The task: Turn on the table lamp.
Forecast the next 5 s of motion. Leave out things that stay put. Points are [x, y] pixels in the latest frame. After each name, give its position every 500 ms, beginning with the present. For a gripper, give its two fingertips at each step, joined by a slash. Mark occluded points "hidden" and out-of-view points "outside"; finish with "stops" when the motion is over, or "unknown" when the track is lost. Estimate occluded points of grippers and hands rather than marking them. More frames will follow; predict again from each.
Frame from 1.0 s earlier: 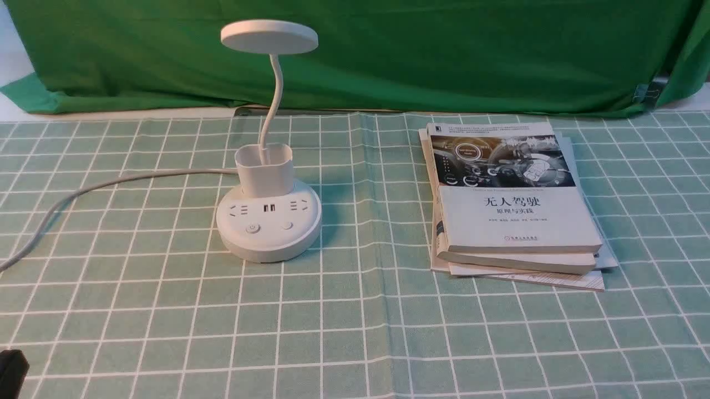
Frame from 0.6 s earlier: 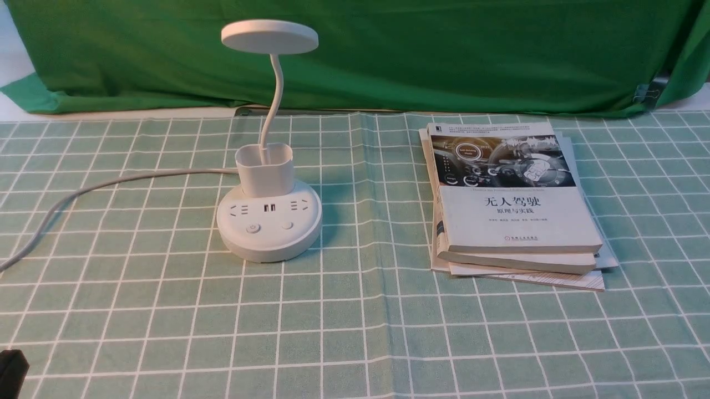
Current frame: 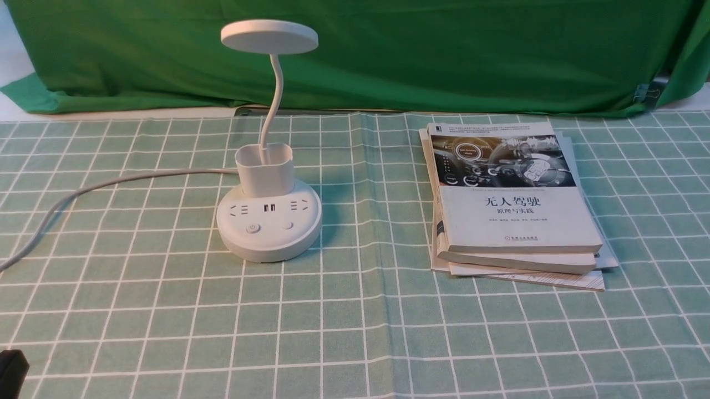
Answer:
black robot gripper: [7, 352]/[19, 352] [0, 325]/[3, 330] outside outside outside [279, 224]/[285, 224] [281, 222]/[288, 222] [283, 222]/[290, 222] [285, 225]/[291, 228] [265, 218]/[269, 231] [88, 194]/[94, 210]

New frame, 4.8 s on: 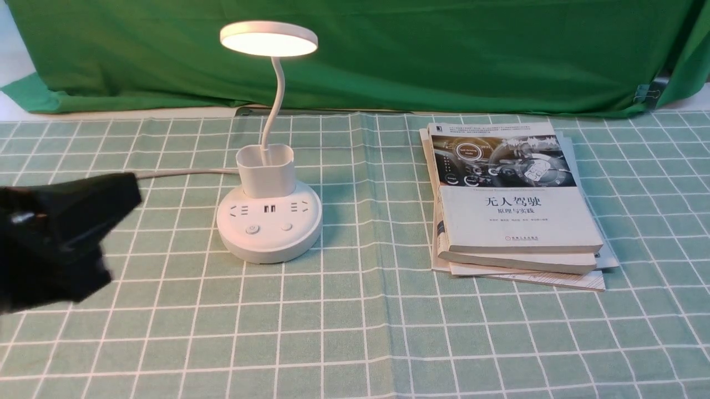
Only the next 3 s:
black robot gripper: [132, 177]/[139, 197] [0, 227]/[6, 236] [3, 297]/[12, 301] [6, 354]/[18, 354] stops

